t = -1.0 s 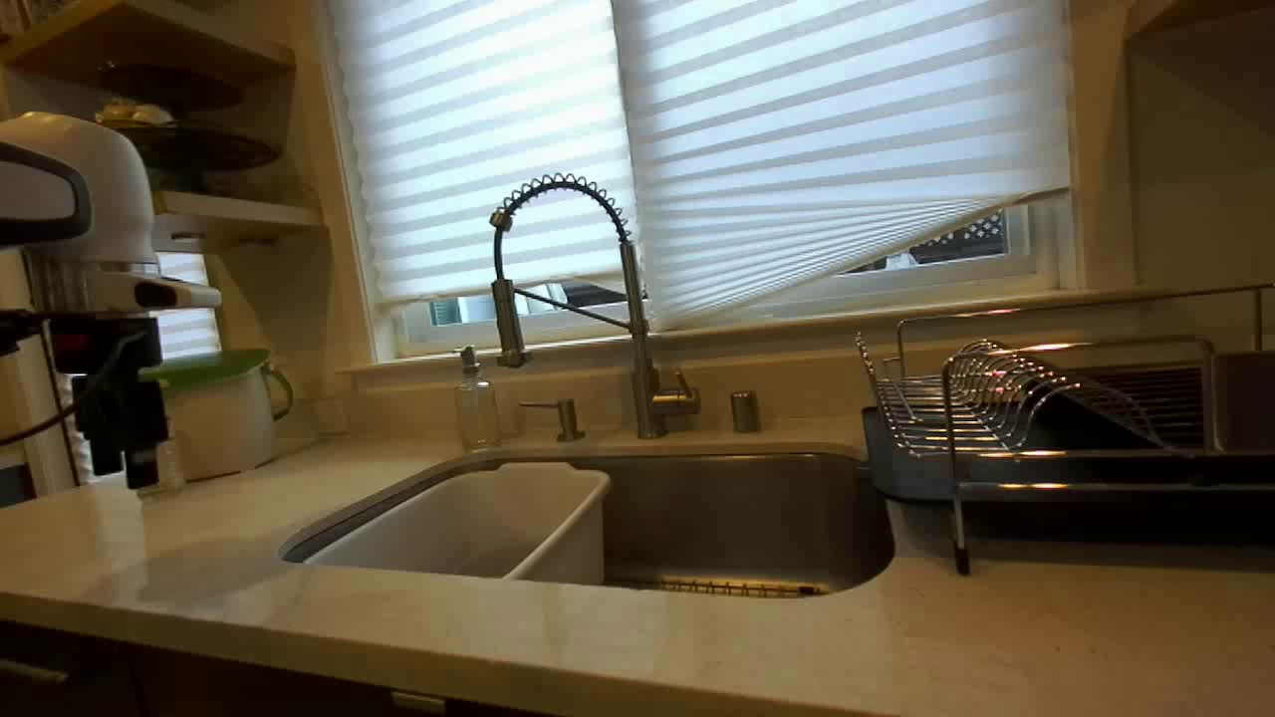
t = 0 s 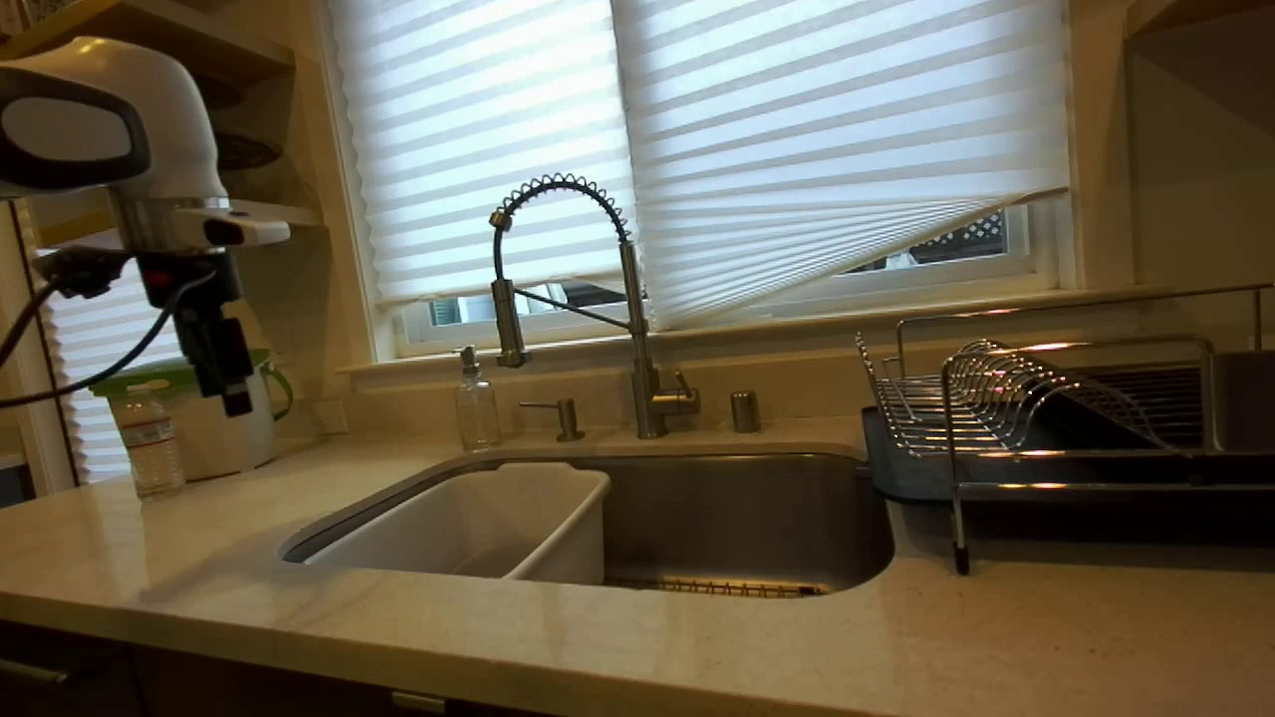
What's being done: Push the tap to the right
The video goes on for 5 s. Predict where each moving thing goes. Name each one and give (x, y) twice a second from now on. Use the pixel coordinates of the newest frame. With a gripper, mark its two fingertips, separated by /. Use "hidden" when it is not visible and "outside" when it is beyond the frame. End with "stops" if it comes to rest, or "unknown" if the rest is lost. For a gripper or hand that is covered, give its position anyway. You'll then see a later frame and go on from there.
metal spring-neck tap: (592, 301) (592, 301) (592, 301) (592, 301) (592, 301) (592, 301) (593, 301) (600, 299) (614, 297) stops
gripper: (238, 418)/(213, 401) (341, 356)/(320, 352) (423, 341)/(413, 346) (459, 333)/(457, 336) (475, 324)/(475, 324) (497, 314)/(497, 314) (507, 308)/(507, 308) (527, 328)/(527, 328) (555, 330)/(555, 330) (574, 338)/(574, 338) (535, 378)/(536, 378)

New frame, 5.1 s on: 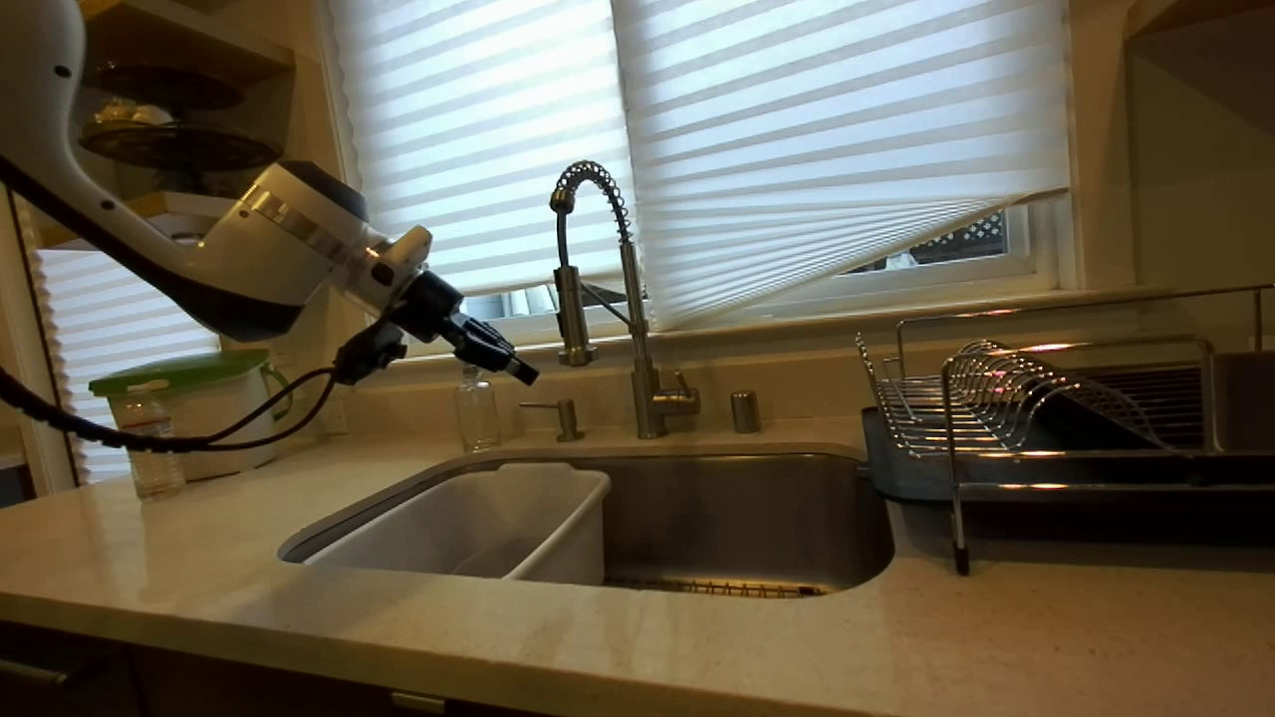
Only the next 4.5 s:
metal spring-neck tap: (618, 297) (618, 297) (621, 297) (624, 297) (637, 295) (650, 295) stops
gripper: (535, 378)/(535, 378) (539, 366)/(539, 366) (558, 324)/(558, 324) (575, 319)/(575, 319) (609, 309)/(609, 309) (647, 299)/(647, 299) (622, 307)/(622, 307) (538, 339)/(537, 338) (480, 367)/(466, 358) (410, 440)/(382, 420)

